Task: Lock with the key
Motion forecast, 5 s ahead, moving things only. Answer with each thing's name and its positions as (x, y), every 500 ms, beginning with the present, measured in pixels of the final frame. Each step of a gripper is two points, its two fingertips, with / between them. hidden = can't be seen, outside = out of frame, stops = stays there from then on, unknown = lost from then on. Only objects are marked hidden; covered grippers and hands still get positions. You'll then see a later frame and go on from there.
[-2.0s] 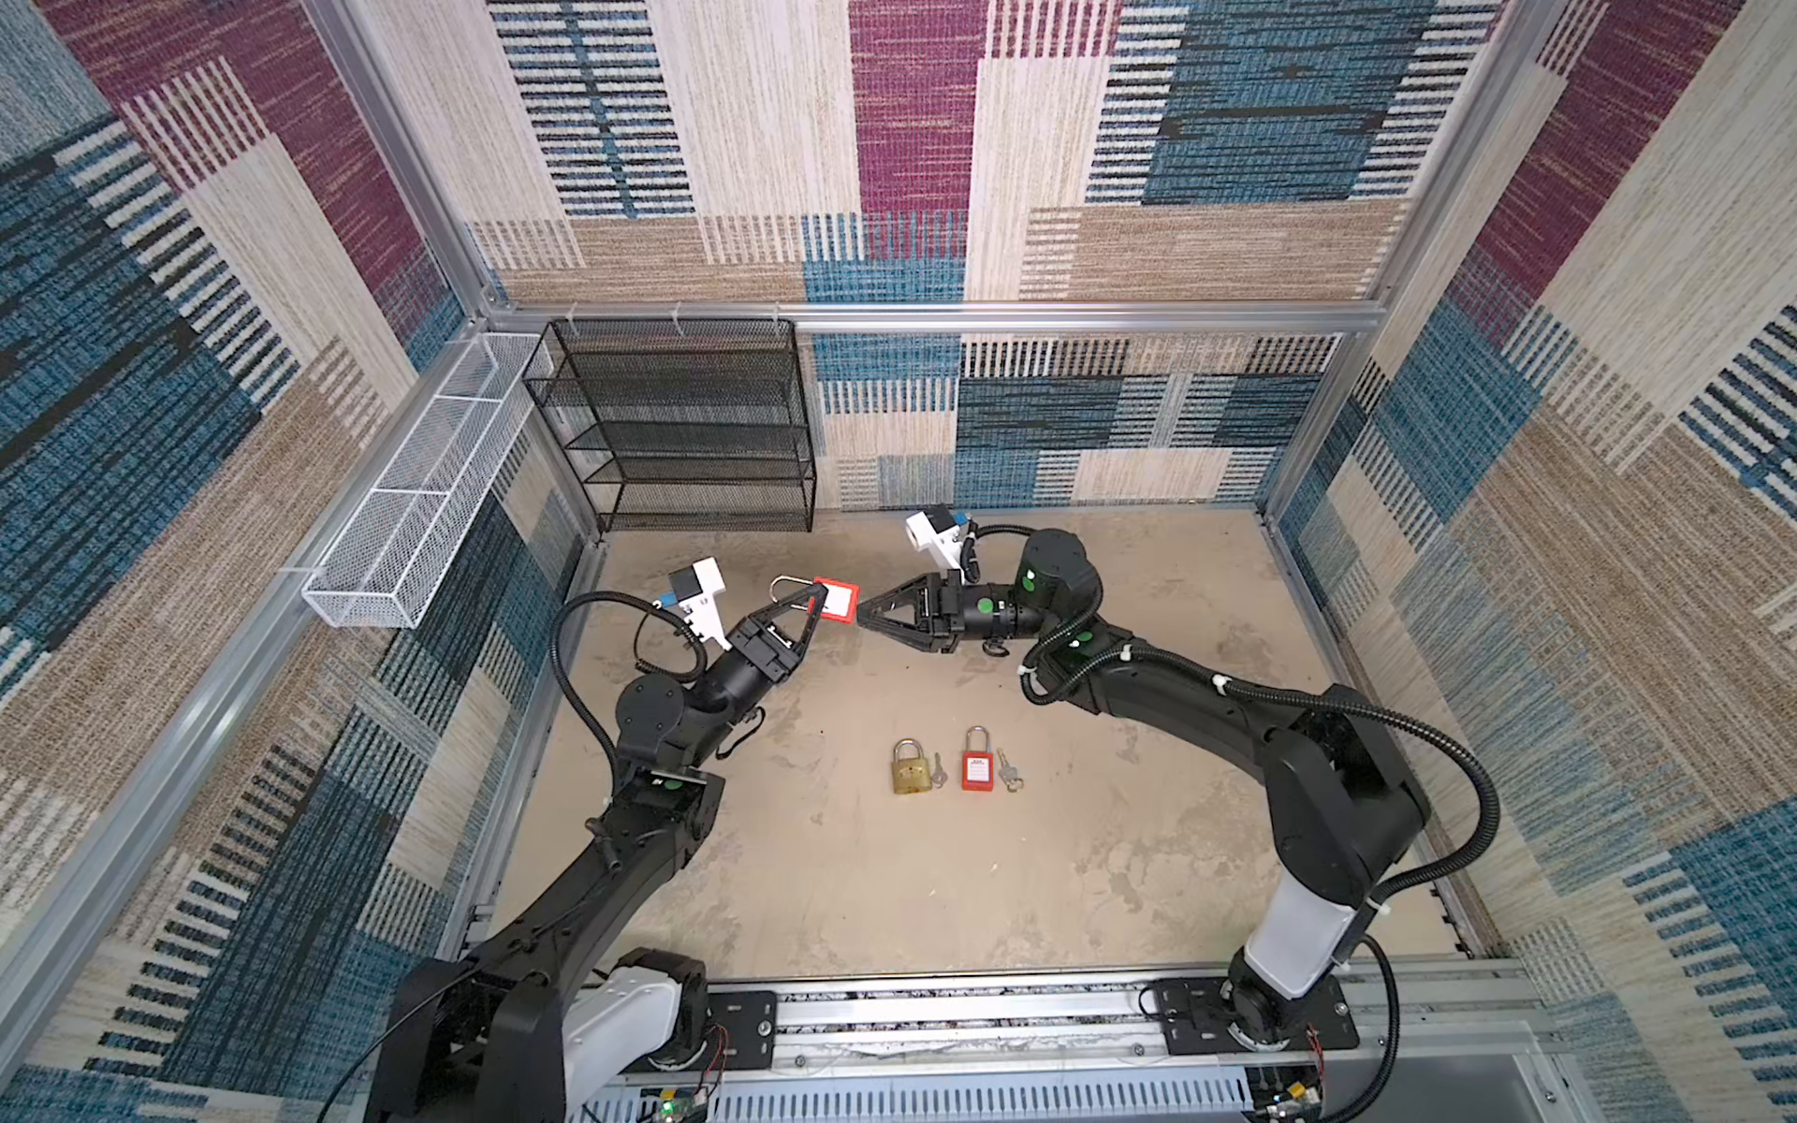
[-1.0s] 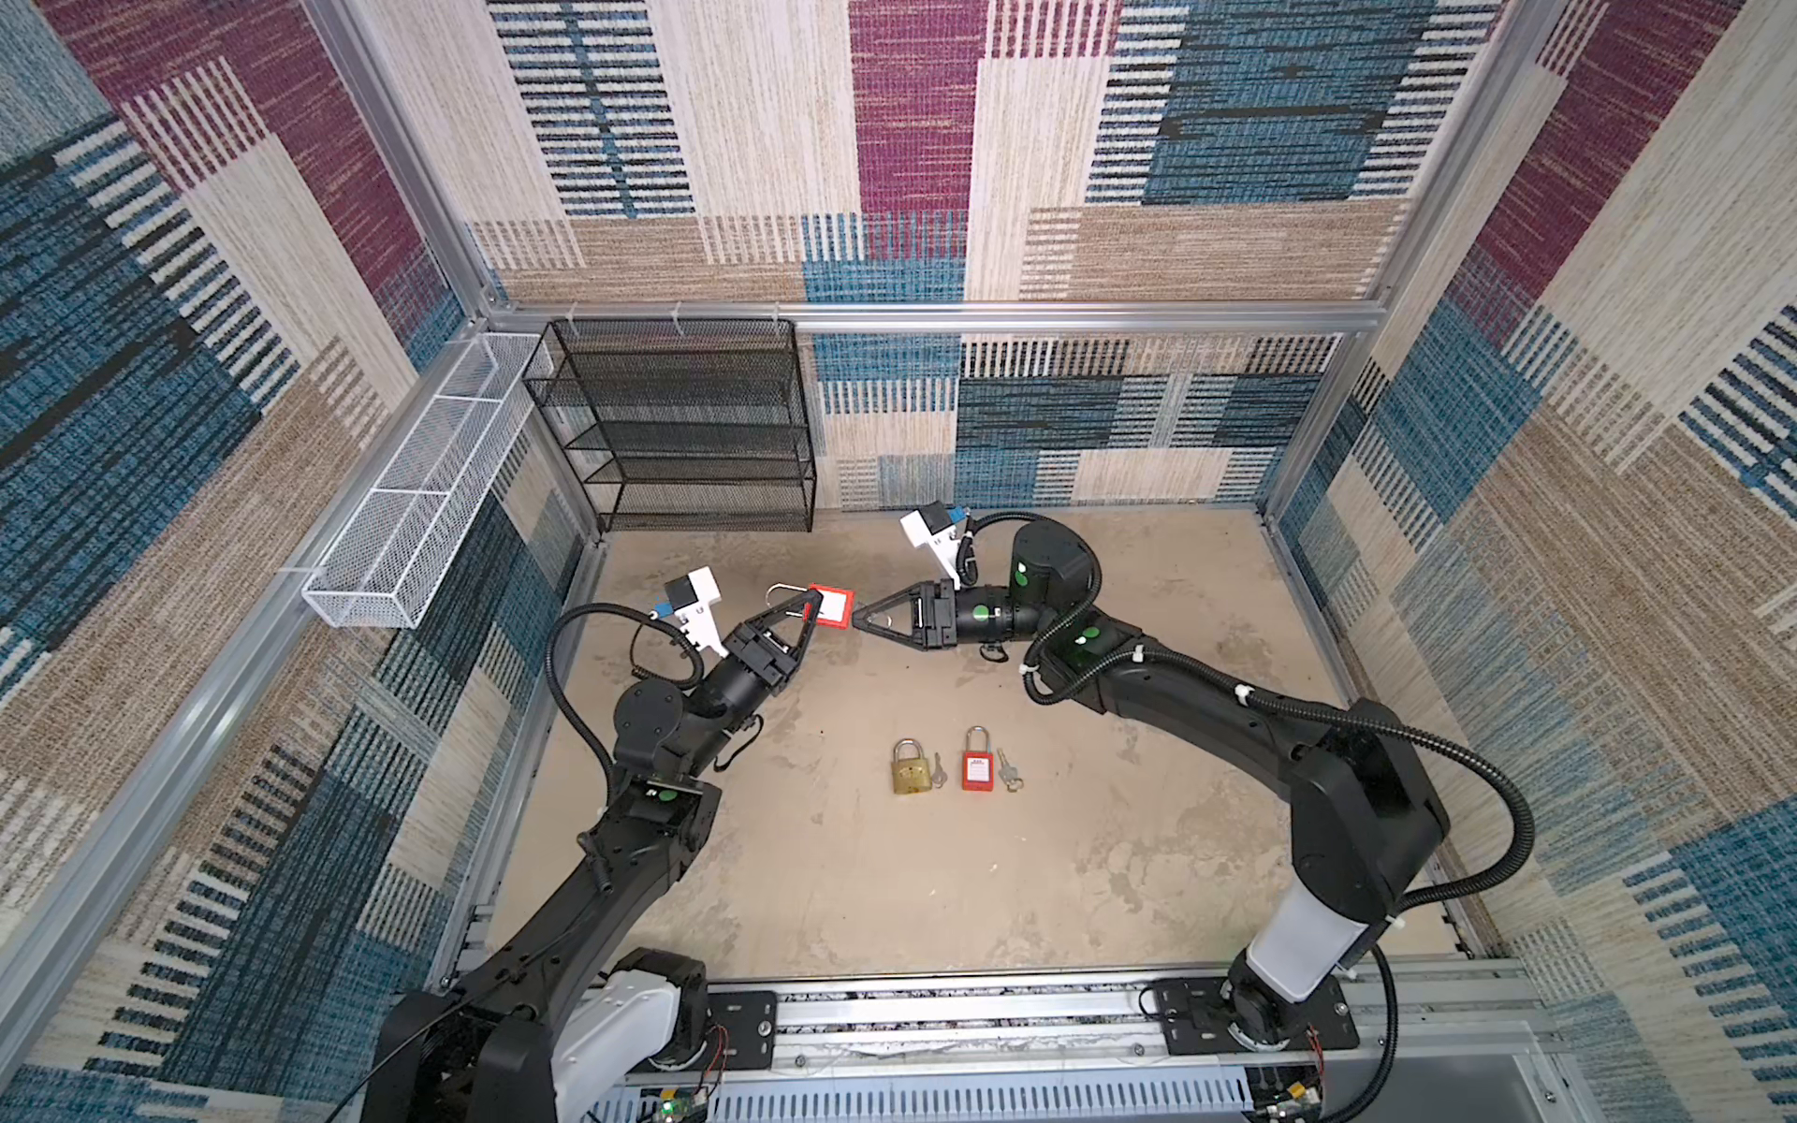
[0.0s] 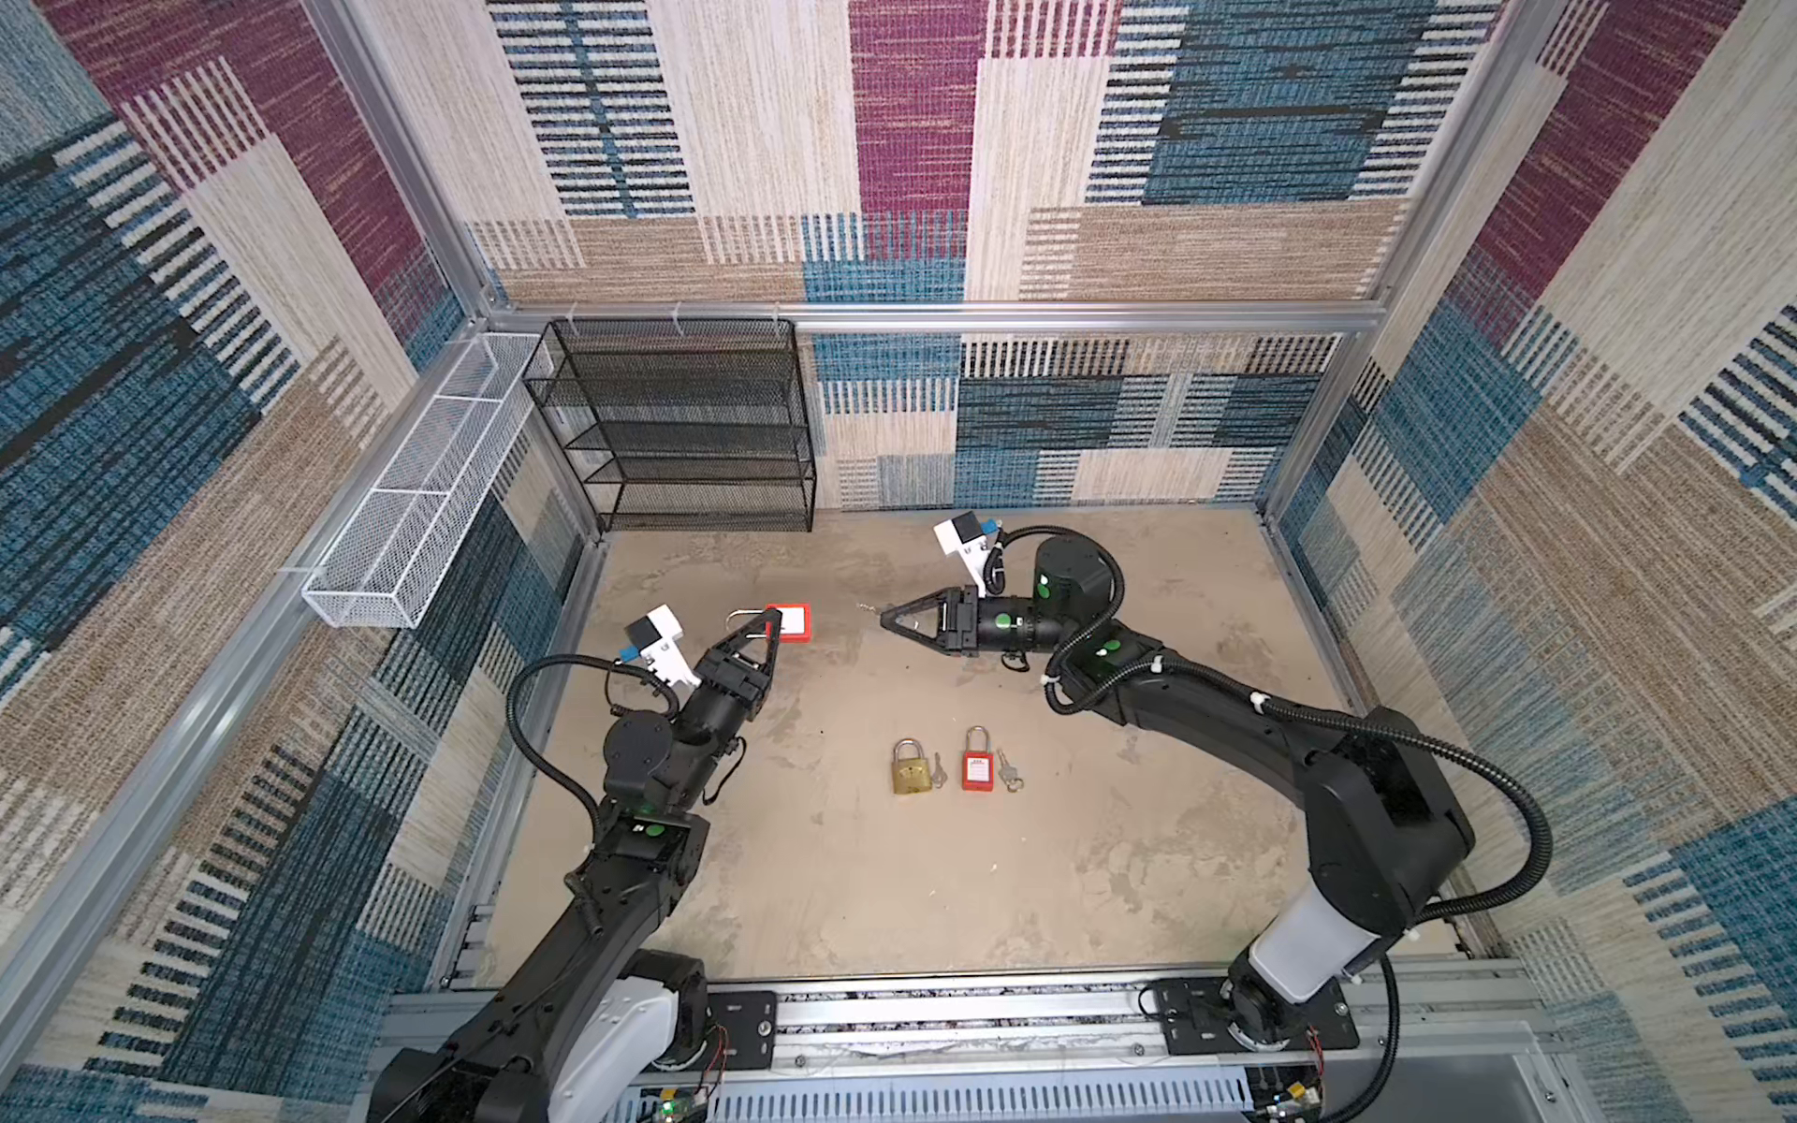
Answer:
red padlock: (778, 623) (795, 615) (955, 696) (1032, 736) (1050, 754) stops
small silver key: (876, 612) (932, 595) (1033, 576) (1100, 591) (1120, 596) (1118, 601) (1118, 601) (1109, 638) (1087, 711) (1079, 749) (1086, 752)
robot's left gripper: (777, 618)/(778, 613) (797, 614)/(800, 607) (956, 690)/(963, 686) (1050, 735)/(1060, 733) (1051, 751)/(1061, 750) (1047, 759)/(1058, 757) (1033, 757)/(1057, 754) (1015, 729)/(1039, 728) (992, 710)/(1017, 709) stops
robot's right gripper: (881, 622)/(882, 622) (939, 601)/(940, 601) (1040, 583)/(1041, 584) (1115, 595)/(1117, 596) (1123, 600)/(1125, 602) (1122, 602)/(1124, 604) (1122, 603)/(1124, 605) (1115, 656)/(1117, 658) (1096, 720)/(1097, 723) (1077, 757)/(1078, 760) (1078, 727)/(1101, 761)

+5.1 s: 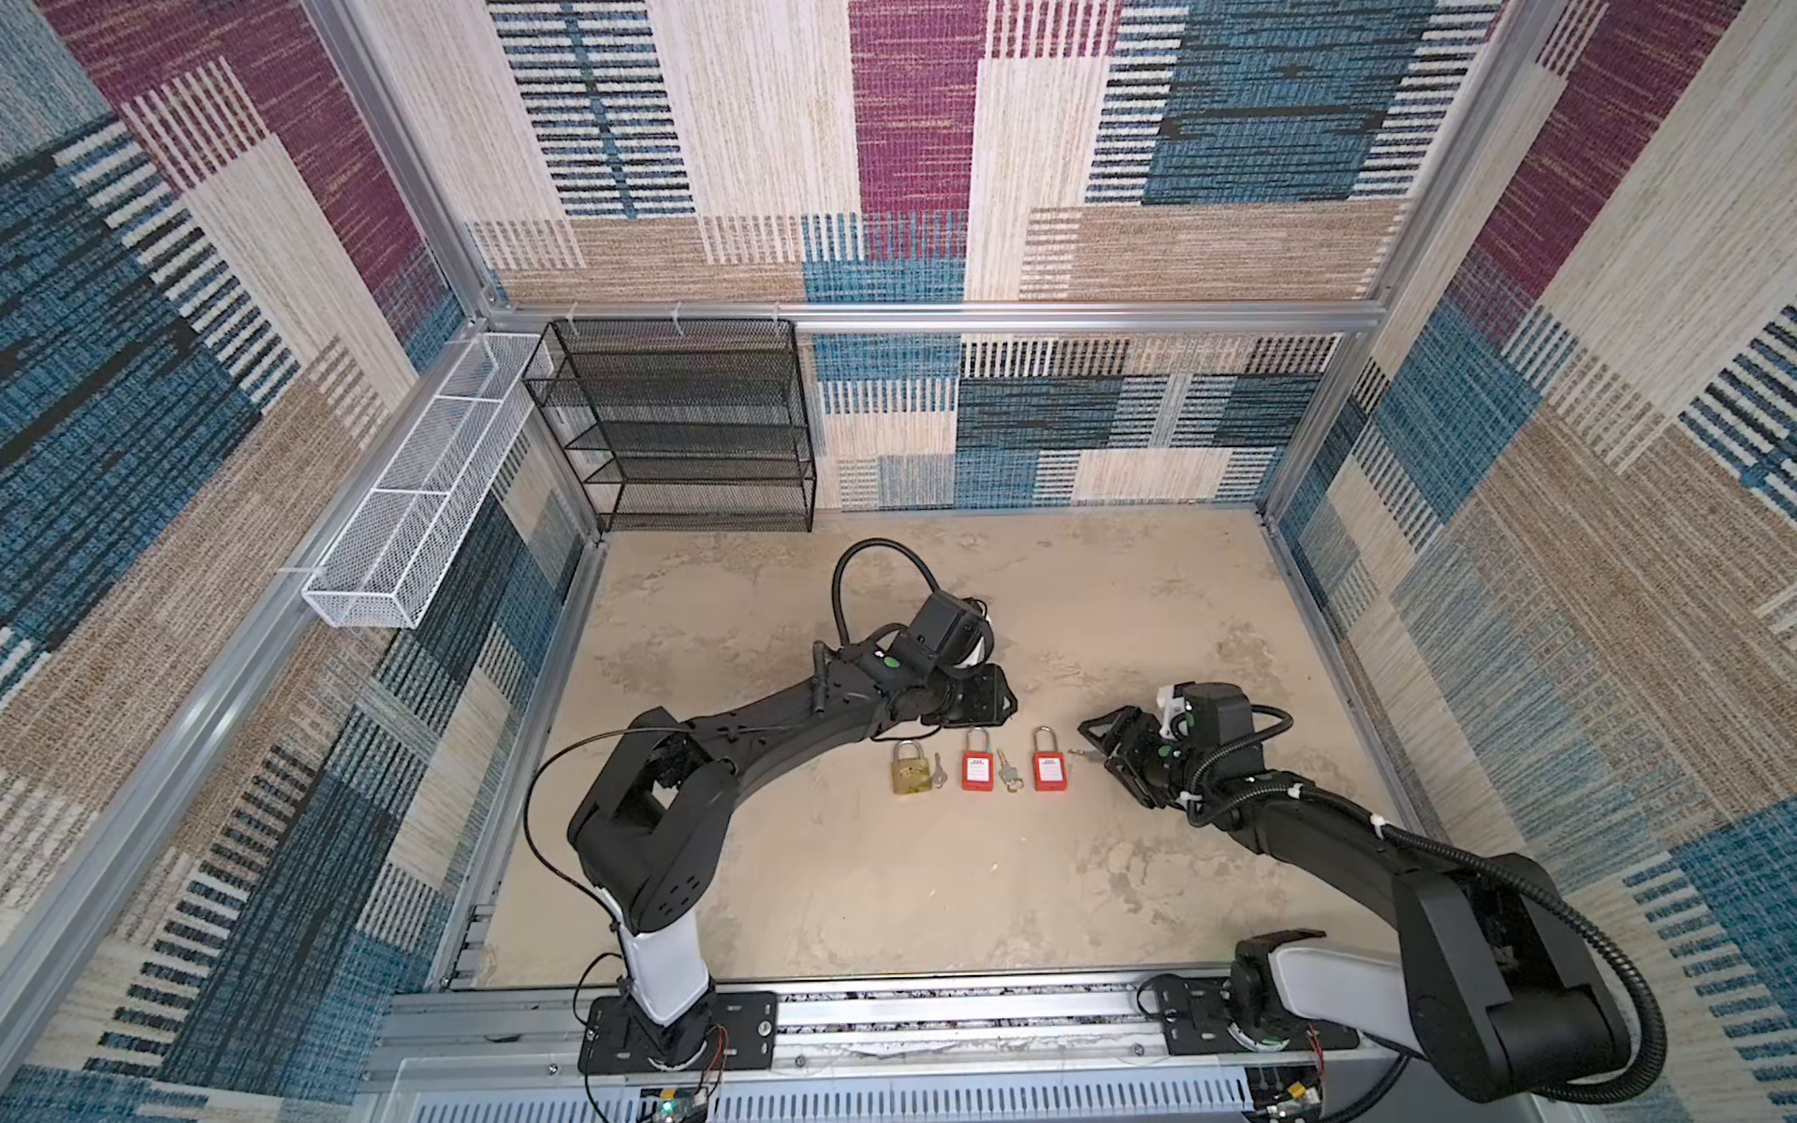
robot's left gripper: (991, 707)/(1015, 705) (983, 697)/(1007, 695) (976, 702)/(1001, 700) (978, 705)/(1002, 703) (976, 710)/(1002, 707) (973, 706)/(999, 703) (837, 658)/(907, 659) (653, 699)/(733, 687) (647, 713)/(720, 699) (672, 671)/(743, 666) (657, 678)/(726, 667)
robot's right gripper: (1080, 729)/(1105, 763) (1081, 728)/(1112, 762) (1082, 712)/(1110, 742) (1073, 742)/(1099, 772) (1071, 744)/(1097, 772) (1068, 734)/(1095, 760) (1125, 650)/(1174, 672) (1222, 667)/(1286, 705) (1202, 657)/(1276, 683) (1171, 657)/(1245, 667) (1167, 650)/(1241, 657)

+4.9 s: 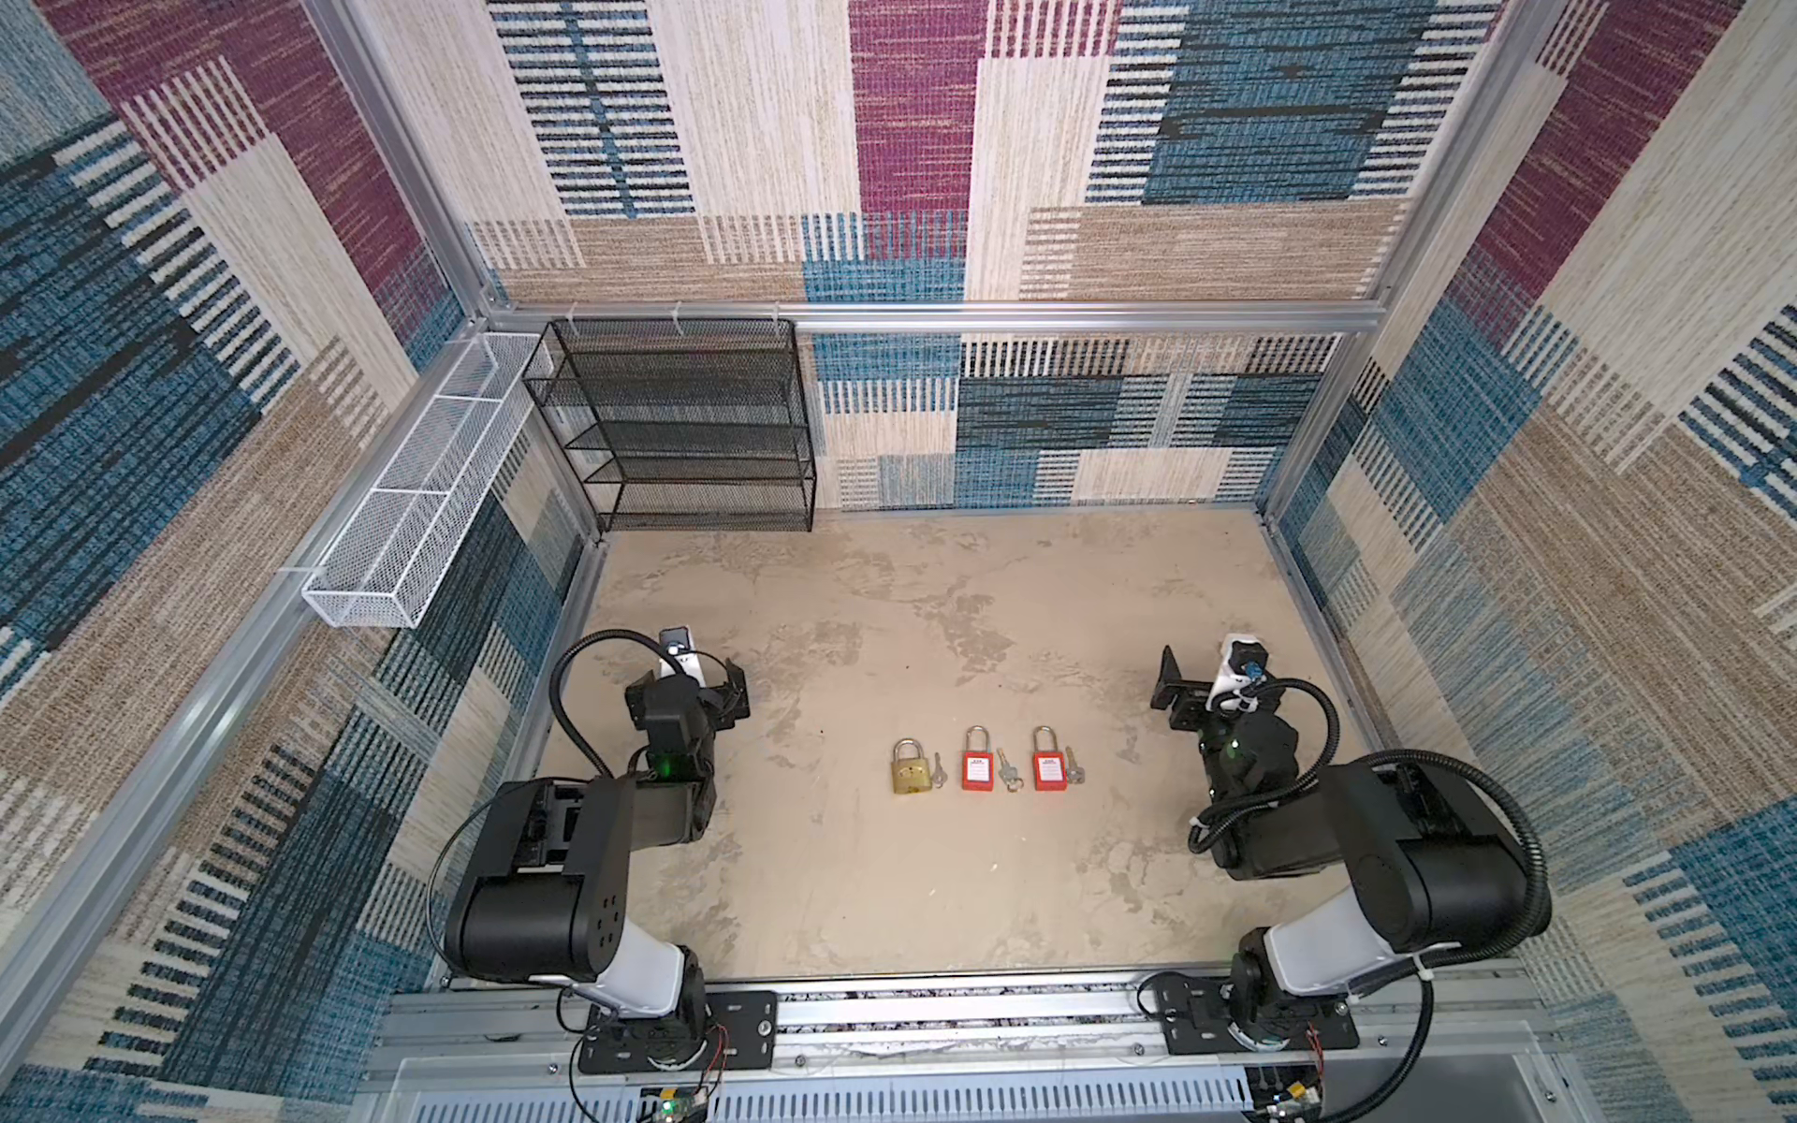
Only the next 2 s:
robot's left gripper: (657, 675)/(727, 665) (658, 680)/(728, 669) (696, 691)/(763, 695) (683, 670)/(750, 669) (696, 674)/(761, 677)

